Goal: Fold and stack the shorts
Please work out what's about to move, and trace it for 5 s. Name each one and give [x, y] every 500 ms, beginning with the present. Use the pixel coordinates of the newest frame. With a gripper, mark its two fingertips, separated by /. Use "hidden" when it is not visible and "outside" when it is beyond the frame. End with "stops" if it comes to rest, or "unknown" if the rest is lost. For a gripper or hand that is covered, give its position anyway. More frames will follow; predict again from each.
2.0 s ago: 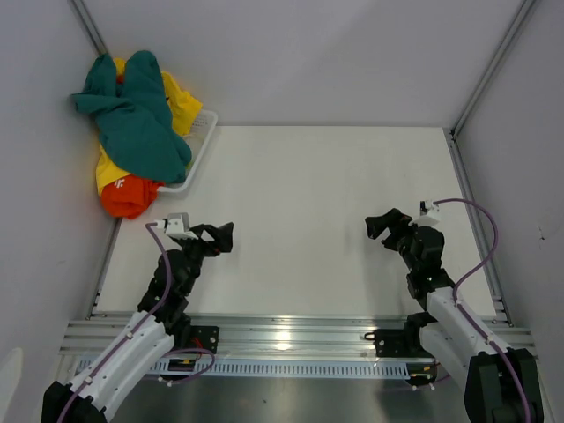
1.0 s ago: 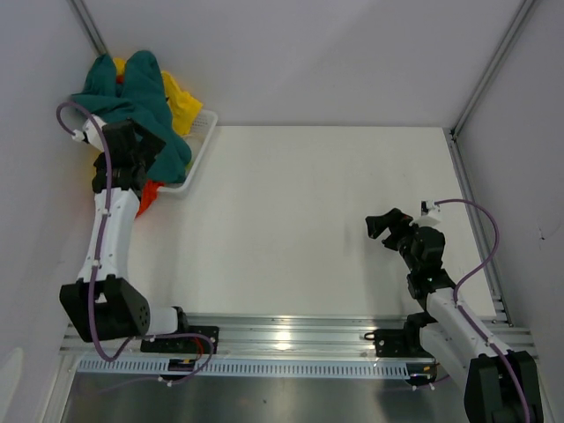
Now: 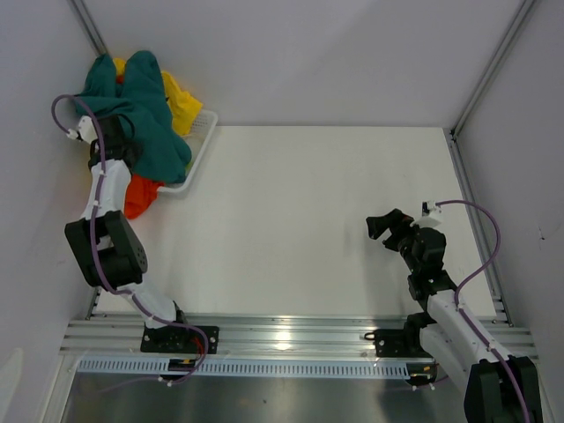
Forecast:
teal shorts: [138, 122] [138, 122] [138, 122] [138, 122] [138, 122] [138, 122] [139, 119] [154, 111] [243, 107] [293, 173] [294, 186]
robot's left gripper: [135, 152]/[135, 152] [129, 134]/[131, 131] [128, 142]/[143, 117] [137, 141]/[137, 141] [134, 129]/[154, 105] [148, 140]/[172, 123] [152, 143]/[152, 143] [155, 95]/[155, 95] [203, 59]/[203, 59] [297, 146]/[297, 146] [289, 176]/[289, 176]

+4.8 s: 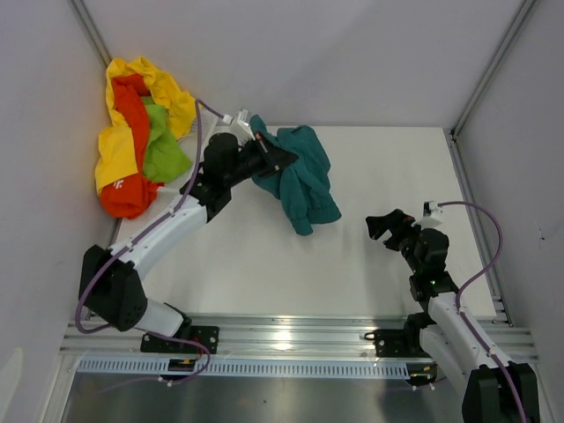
teal shorts: [299, 173] [284, 218] [277, 220] [275, 222] [289, 213] [314, 196] [310, 201] stops
robot's left gripper: [297, 157]/[297, 157] [267, 190]/[289, 181] [241, 188]/[268, 179] [241, 193]/[268, 184] [240, 192]/[267, 184] [233, 207]/[261, 200] [230, 208]/[258, 200] [227, 217]/[253, 207] [217, 214]/[243, 201] [213, 215]/[237, 200] [220, 217]/[242, 202]
robot's right gripper: [368, 218]/[389, 226] [348, 225]/[369, 226] [315, 242]/[331, 233] [298, 261]/[311, 249] [310, 238]/[310, 238] [347, 216]/[371, 219] [343, 225]/[367, 224] [356, 243]/[375, 254] [367, 242]/[377, 261] [369, 236]/[374, 250] [376, 242]/[376, 242]

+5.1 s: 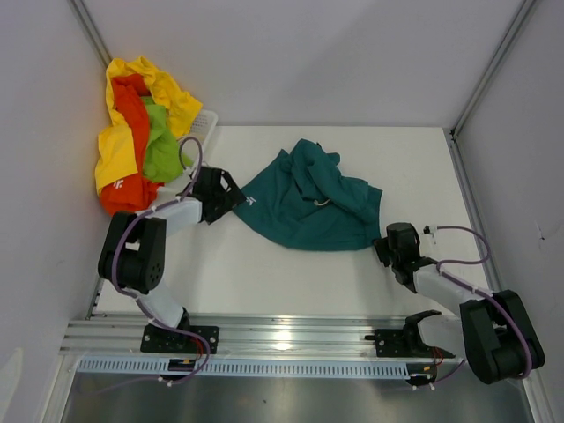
teal shorts: [310, 202] [310, 202] [312, 202] [299, 205] [288, 214] [281, 225] [274, 238] [272, 255] [286, 274] [296, 276] [304, 256]
robot's left gripper: [221, 214]/[243, 199] [227, 205]/[244, 192] [236, 197]/[236, 197] [218, 175]/[218, 175] [119, 163]/[119, 163] [110, 156]/[110, 156] [97, 155]/[97, 155] [25, 209]/[25, 209] [176, 153]/[176, 153] [203, 190]/[203, 190] [210, 160]/[221, 143]
robot's right gripper: [376, 241]/[376, 241] [377, 240]/[377, 240] [377, 241]/[377, 241] [392, 194]/[392, 194] [424, 201]/[424, 201] [422, 189]/[422, 189] [415, 182]/[415, 182] [466, 232]/[466, 232] [378, 197]/[378, 197] [379, 191]/[379, 191] [379, 138]/[384, 154]

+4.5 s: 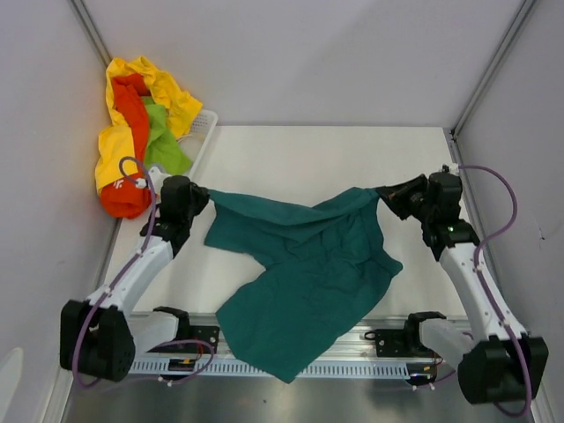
teal shorts: [297, 275] [305, 254] [313, 234] [320, 217] [320, 217] [319, 217] [319, 217] [319, 217] [318, 215] [318, 211] [317, 206]
robot's left gripper: [204, 189]/[204, 189] [209, 159]/[222, 138] [218, 164]/[241, 146] [267, 231]/[299, 235] [285, 262]/[316, 277] [310, 276]/[338, 299] [312, 291]/[336, 314] [314, 295]/[326, 306] [308, 302]/[309, 302] [304, 285]/[304, 285] [285, 246]/[303, 260]
robot's right gripper: [379, 190]/[379, 190] [378, 133]/[385, 154] [399, 147]/[415, 168] [417, 209]/[430, 225] [407, 220]/[418, 235] [410, 224]/[410, 224] stops

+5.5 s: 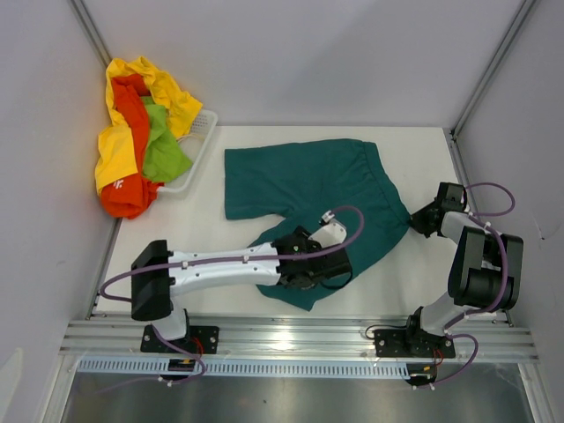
teal shorts: [319, 211] [319, 213] [319, 213] [319, 213] [319, 212] [317, 204] [312, 196] stops
robot's left gripper: [286, 252]/[308, 268] [312, 301]/[332, 319] [299, 284]/[318, 295] [300, 293]/[319, 306] [300, 297]/[304, 300] [306, 275]/[306, 275] [272, 238]/[286, 246] [264, 211]/[290, 217] [295, 249]/[321, 255] [303, 238]/[330, 249] [299, 233]/[312, 240]

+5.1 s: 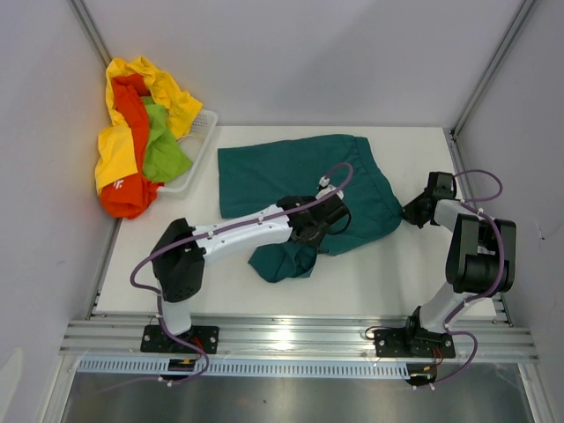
teal shorts: [312, 197] [312, 197] [312, 197] [315, 205] [316, 209] [318, 213] [319, 217] [319, 217] [319, 217] [320, 217] [332, 227]
robot's left gripper: [301, 234]/[311, 240] [302, 244]/[306, 248] [304, 250]/[304, 250] [305, 316]/[305, 316] [293, 286]/[308, 314] [305, 310]/[328, 331] [308, 314]/[331, 332] [310, 320]/[319, 327] [307, 319]/[321, 328] [321, 327]/[321, 327] [325, 328]/[325, 328]
robot's right gripper: [402, 216]/[402, 216] [403, 216]/[403, 216] [404, 213]/[404, 213] [407, 213]/[407, 213] [412, 212]/[412, 212] [414, 211]/[414, 211] [414, 211]/[414, 211] [414, 211]/[414, 211] [414, 212]/[414, 212] [414, 212]/[414, 212] [435, 208]/[435, 208]

